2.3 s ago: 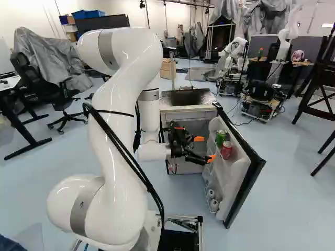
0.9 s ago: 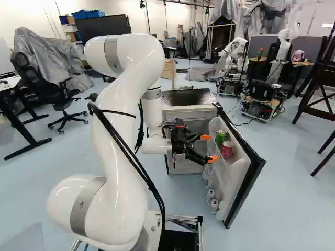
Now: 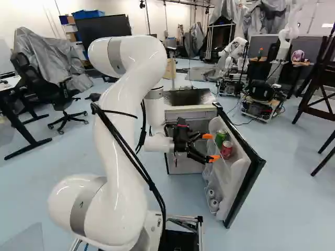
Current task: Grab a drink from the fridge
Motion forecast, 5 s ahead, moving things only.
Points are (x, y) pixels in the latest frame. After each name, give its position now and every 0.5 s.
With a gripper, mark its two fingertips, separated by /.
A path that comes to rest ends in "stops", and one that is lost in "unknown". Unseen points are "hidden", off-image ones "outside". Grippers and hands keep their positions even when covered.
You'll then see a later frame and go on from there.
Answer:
black gripper with orange fingertips: (213, 136)/(220, 157) (214, 136)/(221, 156) (214, 136)/(222, 156) (213, 136)/(223, 155) stops

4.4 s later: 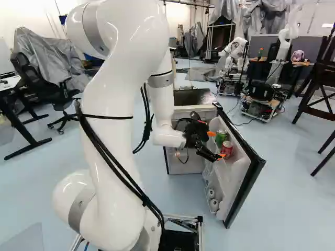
black gripper with orange fingertips: (215, 134)/(226, 155) (216, 135)/(225, 156) (217, 135)/(225, 156) (216, 134)/(226, 155) (217, 133)/(228, 154) (222, 134)/(233, 155) (224, 135)/(235, 156) (222, 136)/(234, 157) (222, 136)/(233, 157) (227, 140)/(232, 151) (228, 141)/(234, 150)

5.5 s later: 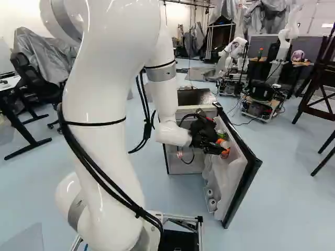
red soda can: (225, 150) (218, 149) (208, 147) (200, 137) (191, 128) (184, 122) (181, 121) (176, 117) (169, 112) (164, 108) (163, 105)
black mini fridge door with white shelves: (230, 165) (221, 165) (213, 164) (209, 162) (206, 160) stops
black gripper with orange fingertips: (224, 141)/(230, 150) (217, 140)/(224, 150) (207, 139)/(214, 149) (198, 128)/(206, 137) (190, 119)/(198, 127) (183, 114)/(191, 121) (179, 112)/(187, 119) (172, 111)/(181, 116) (165, 105)/(175, 109) (159, 101)/(170, 104) (158, 99)/(169, 102)

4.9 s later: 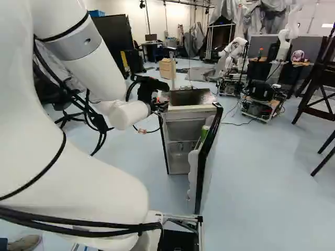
red soda can: (163, 105) (163, 105) (165, 106) (167, 106) (169, 107) (171, 103) (173, 101) stops
black gripper with orange fingertips: (158, 99)/(169, 102) (158, 99)/(169, 102) (160, 99)/(171, 102) (162, 99)/(173, 101) (164, 99)/(175, 101) (166, 97)/(177, 98) (168, 94)/(178, 95) (168, 93)/(179, 94) (169, 93)/(179, 94) (169, 94)/(179, 94) (167, 95)/(181, 95)

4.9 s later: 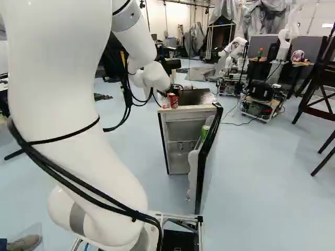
black gripper with orange fingertips: (169, 95)/(179, 95) (163, 96)/(185, 96) (161, 97)/(187, 97) (164, 99)/(190, 100) (173, 100)/(198, 103) (184, 101)/(207, 107) (196, 102)/(217, 112) (207, 105)/(226, 118) (217, 110)/(234, 128) (224, 117)/(240, 138) (225, 123)/(240, 145)

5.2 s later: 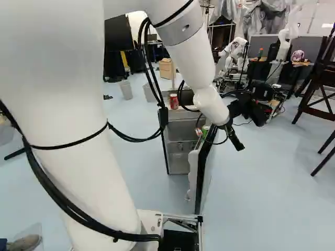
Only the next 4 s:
black mini fridge door with white shelves: (205, 158) (205, 158) (205, 158) (205, 158) (202, 159) (199, 159) (198, 158) (197, 156) (196, 155)
black gripper with orange fingertips: (225, 124)/(240, 147) (223, 129)/(238, 152) (221, 131)/(236, 155) (219, 132)/(234, 156) (216, 132)/(230, 156) (211, 132)/(227, 156) (207, 132)/(221, 156) (201, 132)/(216, 156) (195, 133)/(210, 156)

